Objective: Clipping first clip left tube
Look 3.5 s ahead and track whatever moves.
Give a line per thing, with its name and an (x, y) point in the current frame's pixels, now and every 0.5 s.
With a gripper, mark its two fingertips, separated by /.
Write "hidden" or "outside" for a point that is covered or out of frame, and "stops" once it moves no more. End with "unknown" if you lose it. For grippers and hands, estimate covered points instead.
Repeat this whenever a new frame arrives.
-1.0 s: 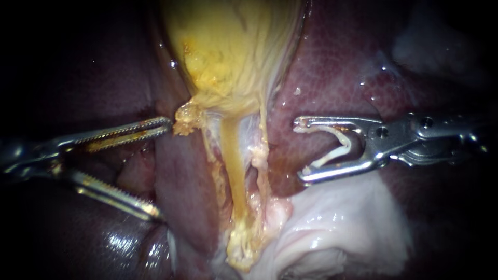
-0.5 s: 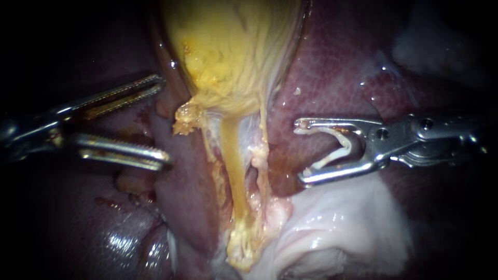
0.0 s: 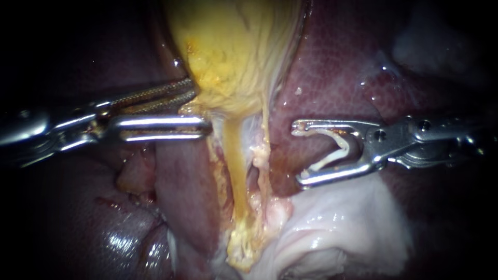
white surgical clip: (326, 149) (326, 149) (299, 169) (272, 190) (255, 200) (243, 211) (233, 222) (228, 220)
yellow gallbladder with ducts: (235, 70) (235, 70) (230, 70) (224, 71) (223, 72) (222, 71) stops
left gripper: (198, 86)/(209, 128) (205, 114)/(209, 120) (192, 112)/(195, 118) (179, 109)/(182, 116) (176, 111)/(179, 117) (174, 107)/(177, 114) (172, 98)/(175, 104) (179, 98)/(181, 104)
right gripper: (293, 126)/(298, 182) (293, 126)/(298, 182) (268, 147)/(273, 200) (244, 168)/(248, 217) (234, 179)/(231, 227) (220, 193)/(220, 239) (202, 211)/(213, 249) (198, 221)/(202, 235)

